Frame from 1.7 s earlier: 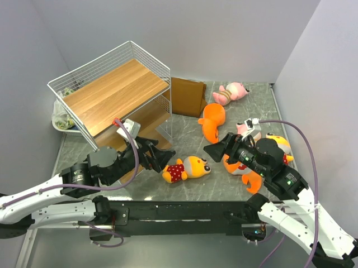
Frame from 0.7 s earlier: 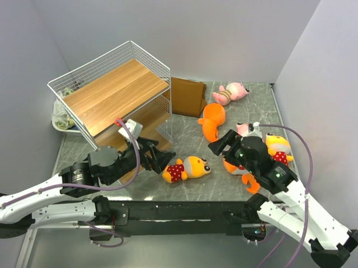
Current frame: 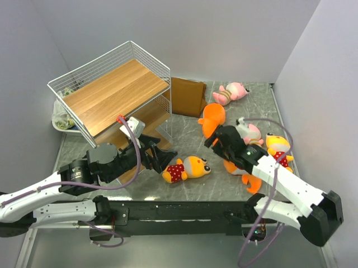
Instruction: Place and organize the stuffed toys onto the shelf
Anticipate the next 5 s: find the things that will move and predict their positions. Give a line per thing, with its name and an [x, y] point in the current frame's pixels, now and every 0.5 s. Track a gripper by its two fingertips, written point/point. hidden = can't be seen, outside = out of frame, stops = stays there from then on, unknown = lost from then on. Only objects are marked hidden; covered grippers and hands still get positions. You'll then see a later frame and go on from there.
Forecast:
orange shark plush: [213, 120] [212, 122] [212, 122] [210, 120] [206, 120] [203, 118] [200, 116] [183, 106] [138, 85] [111, 90] [102, 94]
robot's left gripper: [159, 140]/[176, 152] [158, 141]/[174, 153] [160, 142]/[175, 155] [165, 141]/[181, 154] [170, 138]/[184, 153] [181, 134]/[191, 149] [194, 134]/[196, 135] [191, 126]/[191, 126] [137, 96]/[137, 96] [119, 103]/[119, 103] [104, 103]/[108, 103]
robot's right gripper: [207, 141]/[220, 150] [206, 128]/[220, 130] [208, 127]/[209, 127] [209, 117]/[209, 117] [206, 138]/[206, 138] [208, 134]/[208, 134] [203, 132]/[203, 132] [211, 135]/[211, 123] [210, 131]/[214, 121] [203, 129]/[208, 121] [203, 127]/[207, 121]

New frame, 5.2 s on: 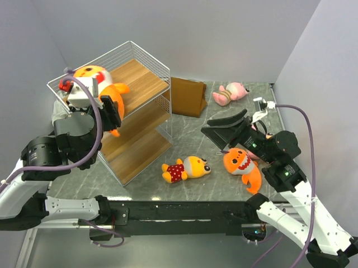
orange shark plush: [101, 95] [106, 92] [105, 92] [101, 94] [97, 95] [91, 100] [91, 101] [109, 94] [100, 102] [94, 104] [92, 103]
robot's left gripper: [99, 103]/[116, 103] [102, 94]/[131, 96] [54, 94]/[70, 94] [63, 94]/[81, 96] [65, 93]/[83, 95] [66, 93]/[85, 96] [76, 93]/[96, 98] [122, 96]/[145, 108] [121, 89]/[146, 97] [125, 93]/[141, 97] [116, 91]/[131, 93]
robot's right gripper: [201, 126]/[206, 120] [178, 108]/[185, 104] [135, 94]/[147, 91] [112, 99]/[125, 95] [110, 100]/[112, 98] [104, 104]/[104, 104] [103, 106]/[112, 100] [179, 104]/[192, 100] [176, 108]/[187, 104] [176, 110]/[186, 106] [178, 114]/[187, 111]

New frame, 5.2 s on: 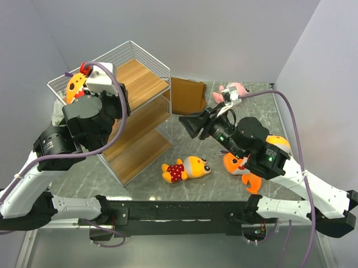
orange shark plush: [243, 168] [243, 168] [243, 168] [243, 168] [242, 167] [237, 153] [229, 117] [215, 102] [206, 100] [190, 102] [186, 104]
robot's left gripper: [111, 90]/[125, 91] [106, 86]/[128, 88] [117, 79]/[144, 89] [151, 103]/[170, 118] [128, 101]/[146, 117] [135, 101]/[153, 117] [147, 94]/[166, 110] [180, 92]/[196, 108] [201, 107]/[202, 107] [172, 108]/[173, 108] [173, 116]/[173, 117]
robot's right gripper: [180, 116]/[189, 113] [181, 119]/[189, 115] [192, 118]/[203, 119] [253, 119]/[261, 131] [243, 152]/[251, 163] [240, 148]/[240, 148] [239, 110]/[239, 110] [229, 94]/[229, 94] [226, 97]/[225, 100] [219, 124]/[228, 111] [207, 123]/[213, 107]

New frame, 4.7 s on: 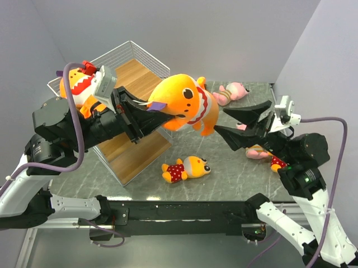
orange shark plush: [183, 104] [187, 105] [185, 85] [158, 71] [136, 72] [129, 75] [128, 80] stops
robot's left gripper: [172, 112]/[172, 113] [175, 116]/[175, 117] [135, 90]/[152, 102] [98, 85]/[117, 92] [77, 91]/[93, 97] [78, 93]/[94, 100] [81, 94]/[97, 102] [116, 91]/[137, 101] [175, 97]/[197, 111] [167, 99]/[189, 113] [140, 101]/[161, 116]
robot's right gripper: [213, 123]/[222, 108] [209, 117]/[210, 114] [207, 104]/[207, 104] [169, 92]/[169, 92] [146, 84]/[146, 84] [142, 91]/[145, 91] [139, 93]/[153, 94] [180, 110]/[193, 110] [190, 152]/[202, 156] [187, 165]/[199, 172] [187, 163]/[189, 163]

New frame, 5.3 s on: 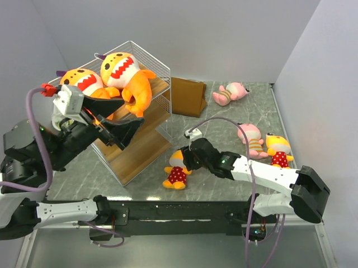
yellow plush in red polka-dot dress: [178, 169] [178, 169] [178, 169] [188, 159] [194, 151] [193, 151] [192, 151] [193, 150] [189, 145] [182, 139] [171, 142]
robot's left gripper: [125, 101]/[144, 118] [117, 107]/[135, 123] [111, 106]/[129, 122] [109, 106]/[126, 120] [107, 105]/[125, 119] [107, 105]/[125, 119] [107, 105]/[125, 119] [108, 105]/[126, 119] [109, 104]/[127, 118] [113, 103]/[131, 117] [112, 102]/[130, 117]
robot's right gripper: [184, 162]/[192, 158] [185, 167]/[196, 176] [176, 178]/[185, 190] [190, 172]/[193, 173] [202, 159]/[215, 165] [194, 161]/[204, 172] [191, 161]/[198, 173] [198, 163]/[199, 166] [199, 152]/[199, 152] [184, 153]/[184, 153] [176, 156]/[176, 156]

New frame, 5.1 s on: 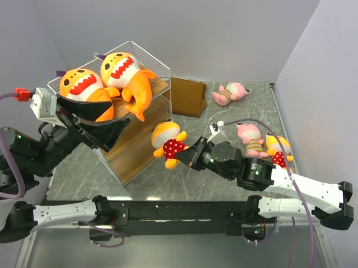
yellow plush in red polka-dot dress: [169, 143] [160, 147] [156, 151] [153, 152] [142, 148] [123, 141] [113, 136] [107, 131] stops
robot's left gripper: [112, 103]/[130, 117] [112, 103]/[130, 118] [111, 102]/[129, 117] [111, 102]/[128, 117] [112, 99]/[129, 114] [113, 99]/[130, 115] [111, 99]/[127, 116] [99, 99]/[113, 116] [99, 99]/[114, 115] [105, 98]/[121, 115] [107, 98]/[124, 115]
robot's right gripper: [176, 155]/[176, 155] [166, 158]/[166, 158] [164, 162]/[164, 162] [163, 165]/[163, 165] [158, 161]/[158, 161] [136, 153]/[136, 153] [124, 148]/[125, 148] [118, 142]/[124, 144] [120, 141]/[130, 143] [130, 147]/[138, 149] [168, 140]/[175, 143]

